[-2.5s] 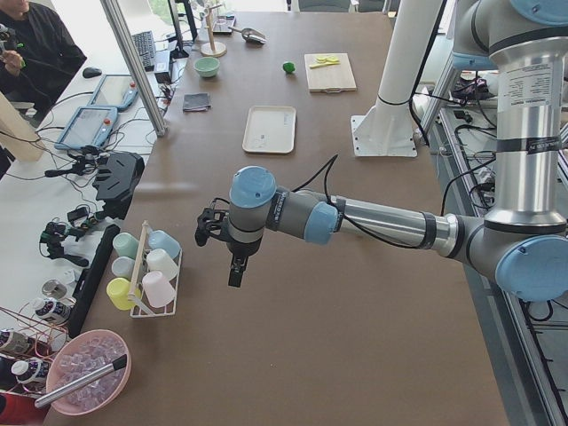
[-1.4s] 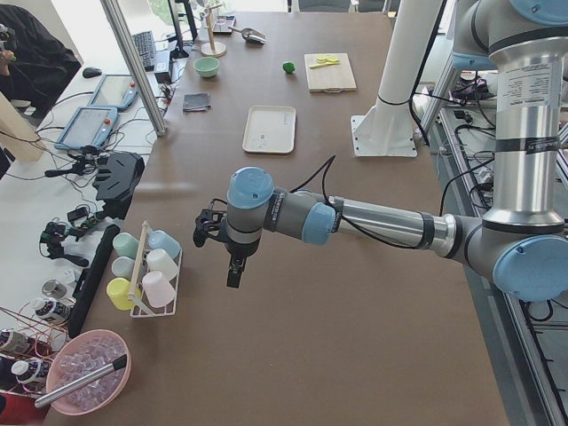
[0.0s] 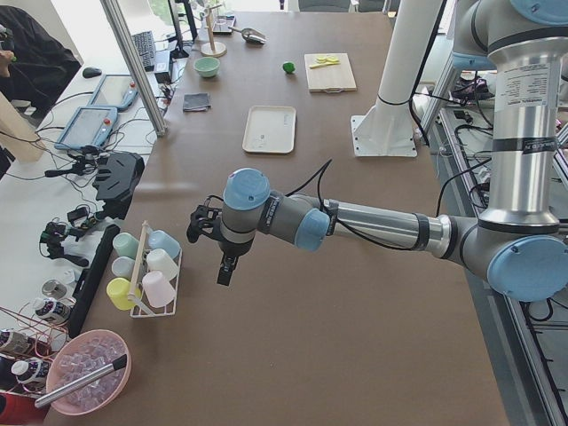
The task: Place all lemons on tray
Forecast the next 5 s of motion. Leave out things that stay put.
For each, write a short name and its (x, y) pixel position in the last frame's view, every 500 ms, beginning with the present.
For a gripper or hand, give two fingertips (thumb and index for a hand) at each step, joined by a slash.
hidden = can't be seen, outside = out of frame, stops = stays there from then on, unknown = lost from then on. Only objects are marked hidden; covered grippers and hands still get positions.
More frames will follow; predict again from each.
robot's left gripper: (225, 281)/(235, 251) (220, 270)/(232, 241) (227, 249)/(233, 220) (237, 233)/(238, 206) (244, 221)/(243, 194) (262, 215)/(258, 190) (270, 214)/(266, 189) (279, 214)/(274, 189) (283, 213)/(279, 188) (286, 210)/(282, 186) (299, 212)/(291, 189)
robot's right gripper: (281, 10)/(280, 3) (275, 12)/(275, 5) (271, 22)/(272, 16) (268, 36)/(270, 29) (269, 55)/(274, 47) (275, 64)/(280, 56) (282, 68)/(286, 59) (284, 70)/(288, 60) (286, 72)/(289, 64) (284, 69)/(286, 63) (278, 61)/(281, 57)

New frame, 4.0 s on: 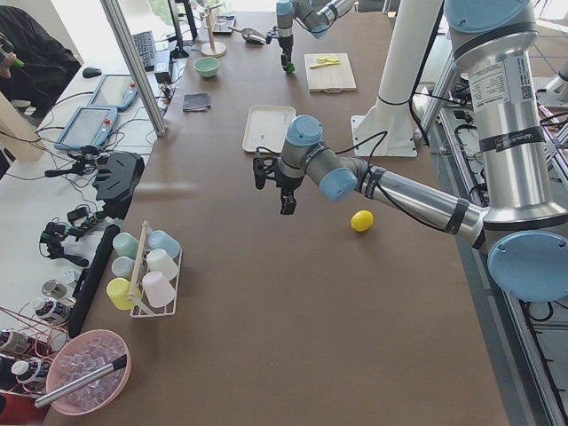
green lime: (288, 67) (285, 64) (281, 60) (279, 58) (279, 60) (278, 62) (278, 65) (278, 70) (277, 74) (276, 77) (275, 79)
person's hand: (12, 53)/(5, 58) (12, 53)/(6, 57) (12, 52)/(6, 56) (12, 51)/(7, 56) (12, 51)/(12, 58) (11, 49)/(16, 57) (7, 45)/(18, 52) (6, 42)/(20, 50) stops
robot's left gripper: (283, 213)/(279, 188) (285, 210)/(282, 186) (299, 212)/(291, 188) (316, 224)/(303, 201) (330, 222)/(316, 202) (342, 217)/(327, 199) (356, 219)/(339, 202) (362, 223)/(344, 207) (369, 224)/(352, 208) (373, 224)/(356, 209) (373, 228)/(356, 213)
robot's right gripper: (286, 71)/(289, 63) (284, 69)/(286, 64) (279, 61)/(281, 57) (275, 62)/(277, 58) (276, 65)/(277, 60) (276, 65)/(277, 61) (275, 67)/(277, 63) (275, 75)/(276, 70) (274, 79)/(275, 75) stops

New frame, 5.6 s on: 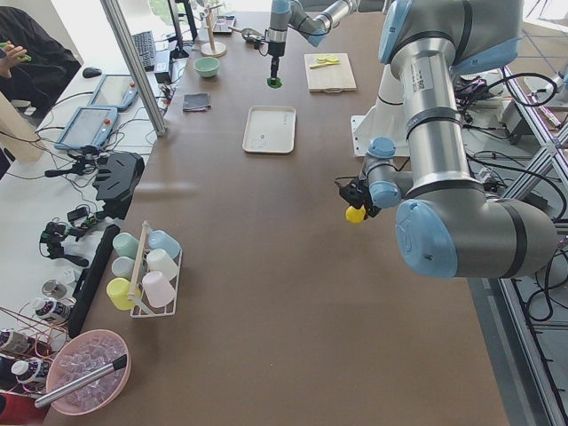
yellow lemon: (356, 214) (325, 191) (301, 171) (280, 151) (260, 132) stops
green lime: (274, 83) (274, 82) hidden hidden hidden hidden hidden hidden hidden (262, 115) (262, 115)
robot's left gripper: (364, 219)/(352, 208) (339, 200)/(328, 188) (299, 173)/(292, 159) (276, 146)/(271, 133) (264, 138)/(259, 125) (262, 133)/(257, 120) (265, 135)/(262, 118) (243, 142)/(244, 123) (221, 168)/(229, 150) (205, 195)/(216, 176) (215, 227)/(226, 205)
robot's right gripper: (272, 86)/(272, 82) (271, 86)/(272, 82) (270, 86)/(271, 82) (266, 92)/(268, 87) (265, 105)/(266, 100) (263, 114)/(265, 109) (258, 110)/(261, 103) (245, 81)/(249, 76) (249, 59)/(250, 53) (248, 43)/(248, 36) (262, 28)/(262, 21)

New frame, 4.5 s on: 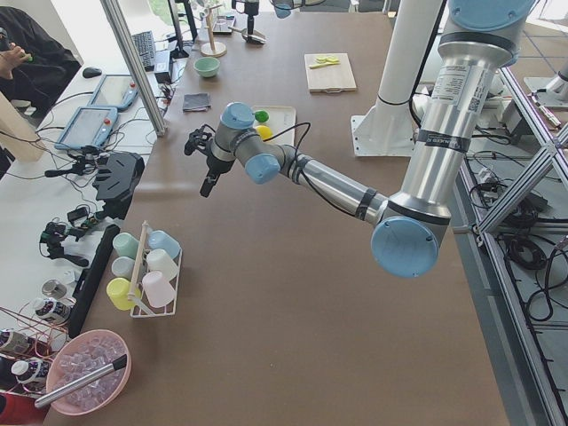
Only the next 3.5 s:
person's hand: (13, 44)/(24, 51) (14, 47)/(25, 52) (15, 49)/(25, 54) (15, 52)/(26, 57) (15, 56)/(26, 62) (15, 59)/(26, 67) (21, 60)/(33, 67) (28, 60)/(42, 67)
robot's left gripper: (205, 196)/(215, 177) (216, 229)/(227, 207) (228, 272)/(239, 245) (234, 286)/(243, 257) stops
robot's right gripper: (249, 42)/(249, 35) (263, 28)/(263, 21) (282, 24)/(281, 17) (283, 20)/(283, 14) (279, 15)/(280, 8) stops

